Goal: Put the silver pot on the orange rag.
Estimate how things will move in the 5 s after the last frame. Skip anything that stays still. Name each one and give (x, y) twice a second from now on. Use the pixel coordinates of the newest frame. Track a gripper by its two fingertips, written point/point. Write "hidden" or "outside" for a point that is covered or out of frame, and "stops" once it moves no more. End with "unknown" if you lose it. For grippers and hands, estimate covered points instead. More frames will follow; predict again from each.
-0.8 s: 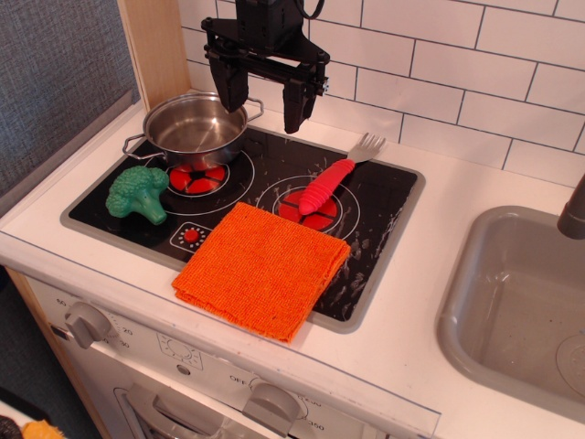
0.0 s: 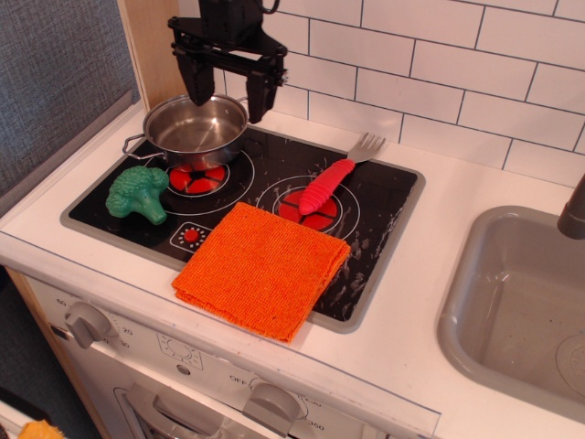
silver pot: (195, 131) (195, 131) (190, 130) (175, 129) (186, 90) (195, 126) (211, 192) (228, 237) (239, 238) (249, 246) (252, 249)
black robot gripper: (201, 104)/(256, 122) (187, 142)/(239, 156) (197, 150)/(232, 165) (205, 145)/(219, 153) (227, 107)/(236, 111) (243, 150)/(254, 155) (254, 225)/(265, 231) (264, 278)/(274, 285) (272, 279)/(283, 287) (250, 234)/(287, 253) (224, 184)/(285, 213)

